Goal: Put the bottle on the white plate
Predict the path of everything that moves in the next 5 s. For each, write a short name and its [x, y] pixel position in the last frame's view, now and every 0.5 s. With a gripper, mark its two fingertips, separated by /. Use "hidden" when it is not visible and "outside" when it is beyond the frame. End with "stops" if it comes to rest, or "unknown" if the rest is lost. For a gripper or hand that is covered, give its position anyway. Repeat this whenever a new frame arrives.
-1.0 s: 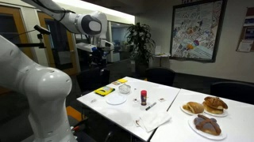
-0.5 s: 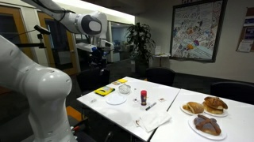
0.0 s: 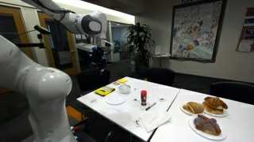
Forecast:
robot gripper: [101, 74]/[92, 69] [101, 74]/[92, 69] [101, 74]/[92, 69] [104, 74]/[95, 70] [106, 75]/[97, 71] [111, 76]/[101, 72] [119, 83]/[110, 78] [133, 87]/[124, 82] [136, 87]/[128, 83] [139, 87]/[130, 83] [142, 87]/[133, 84]

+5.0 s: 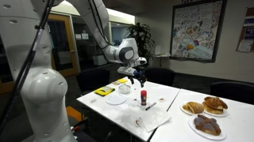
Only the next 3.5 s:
small bottle with red cap: [144, 98] [144, 98] [144, 98] [143, 98] [144, 97] [137, 93] [127, 90] [120, 91]
robot gripper: [142, 87]/[133, 84] [146, 90]/[137, 87] [147, 93]/[138, 90] [147, 95]/[140, 92] [147, 94]/[141, 92] [139, 90]/[134, 88] [130, 88]/[125, 86] [123, 88]/[117, 86]

